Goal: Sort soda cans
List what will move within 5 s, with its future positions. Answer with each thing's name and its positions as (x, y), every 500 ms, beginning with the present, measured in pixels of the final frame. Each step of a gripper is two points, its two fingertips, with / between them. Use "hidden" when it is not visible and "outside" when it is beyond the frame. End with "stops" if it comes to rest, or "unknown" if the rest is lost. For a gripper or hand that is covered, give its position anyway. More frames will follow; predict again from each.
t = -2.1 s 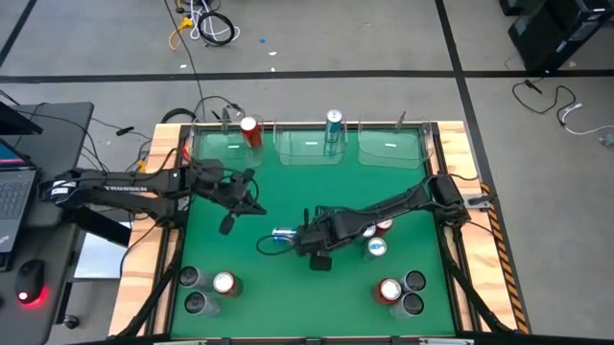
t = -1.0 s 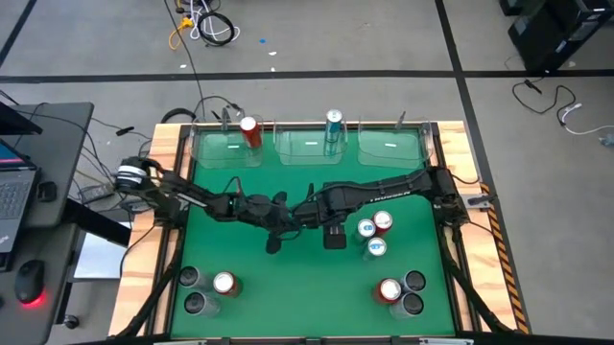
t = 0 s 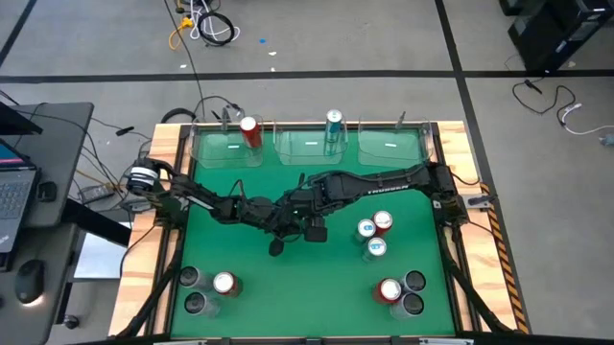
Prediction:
robot's left gripper: (305, 232)/(305, 232) (306, 235)/(306, 235) (300, 234)/(300, 234) (295, 232)/(295, 232) (292, 226)/(292, 226) (293, 223)/(293, 223) (292, 213)/(292, 213) (295, 208)/(294, 209) (295, 198)/(295, 199) (293, 191)/(292, 192) (293, 191)/(293, 191)
robot's right gripper: (309, 219)/(309, 206) (309, 218)/(310, 205) (310, 216)/(310, 203) (311, 217)/(312, 198) (304, 213)/(306, 192) (308, 208)/(309, 186) (309, 208)/(311, 192) (307, 213)/(309, 197) (310, 217)/(312, 199) (322, 213)/(323, 205) (325, 204)/(325, 204)

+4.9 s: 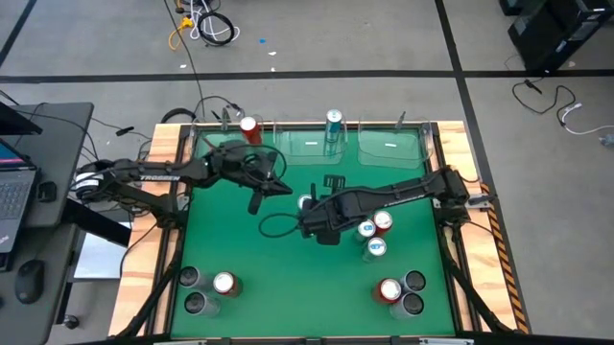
blue soda can: (305, 208) (305, 208) (305, 208) (305, 208) (305, 208) (305, 208) (307, 179) (309, 158) (310, 144) (311, 129) (312, 129)
robot's left gripper: (292, 192)/(292, 192) (290, 187)/(290, 188) (286, 189)/(286, 190) (297, 188)/(297, 202) (304, 191)/(305, 210) (305, 198)/(306, 216) (309, 175)/(312, 187) (304, 126)/(310, 138) (310, 113)/(316, 123) stops

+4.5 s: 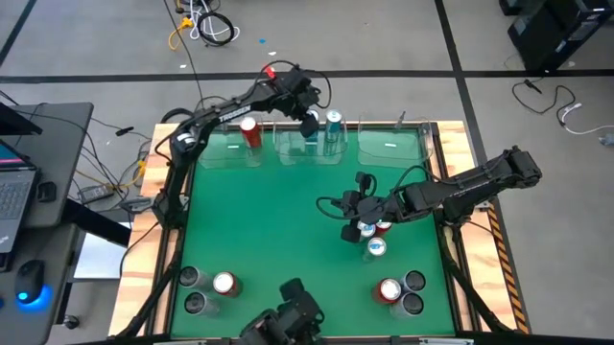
robot's left gripper: (310, 111)/(316, 121) (309, 112)/(315, 121) (312, 113)/(318, 122) (314, 113)/(320, 122) (313, 111)/(321, 124) (313, 105)/(320, 119) (323, 112)/(326, 120) (331, 123)/(331, 123) (346, 120)/(346, 120) (345, 116)/(345, 117) (303, 139)/(303, 139)

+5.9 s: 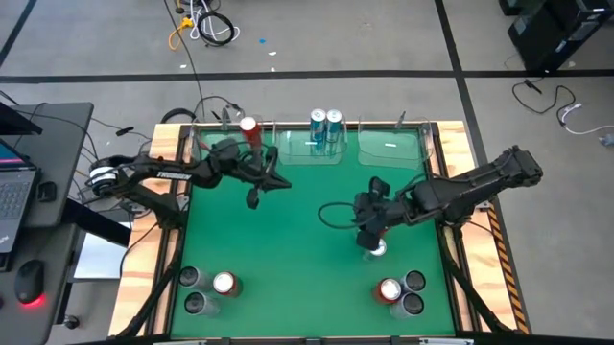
blue soda can: hidden hidden hidden (340, 203) (333, 158) (333, 133) hidden hidden hidden hidden hidden
robot's right gripper: (352, 222)/(356, 210) (359, 236)/(365, 213) (360, 242)/(364, 222) (347, 219)/(350, 204) (334, 151)/(341, 138) (332, 134)/(339, 122) (331, 142)/(337, 131) (332, 141)/(338, 130) (331, 141)/(338, 128) (331, 142)/(340, 125) (331, 146)/(339, 127)

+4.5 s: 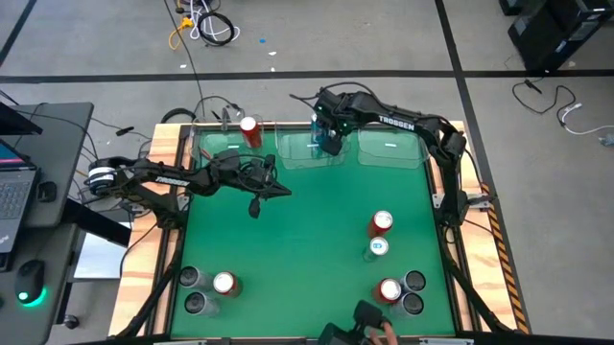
blue soda can: (376, 250) (376, 250) (376, 250) (376, 250) hidden hidden hidden hidden hidden hidden (322, 161)
robot's right gripper: (331, 142)/(340, 124) (331, 148)/(338, 129) (337, 196)/(340, 178) (358, 216)/(359, 213) (368, 244)/(373, 237) (366, 265)/(378, 241) (376, 265)/(388, 241) (369, 266)/(380, 244) (364, 257)/(370, 243) (341, 217)/(346, 202) (332, 166)/(339, 153)

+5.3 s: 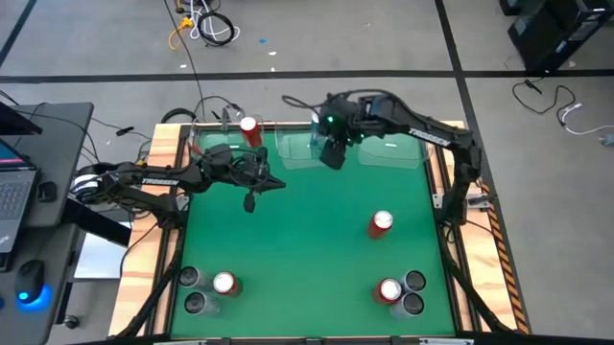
robot's left gripper: (286, 185)/(286, 185) (286, 185)/(286, 186) (286, 186)/(286, 186) (285, 187)/(285, 187) (285, 189)/(285, 190) (285, 190)/(285, 190) (285, 189)/(285, 190) (284, 190)/(284, 190) (292, 173)/(292, 173) (286, 160)/(286, 160) (284, 155)/(284, 155)
robot's right gripper: (327, 147)/(334, 134) (323, 138)/(328, 125) (324, 145)/(328, 132) (323, 146)/(326, 134) (322, 148)/(325, 135) (322, 147)/(326, 129) (318, 140)/(323, 122) (328, 142)/(332, 129) (342, 128)/(342, 127) (355, 137)/(355, 137) (355, 169)/(356, 168)

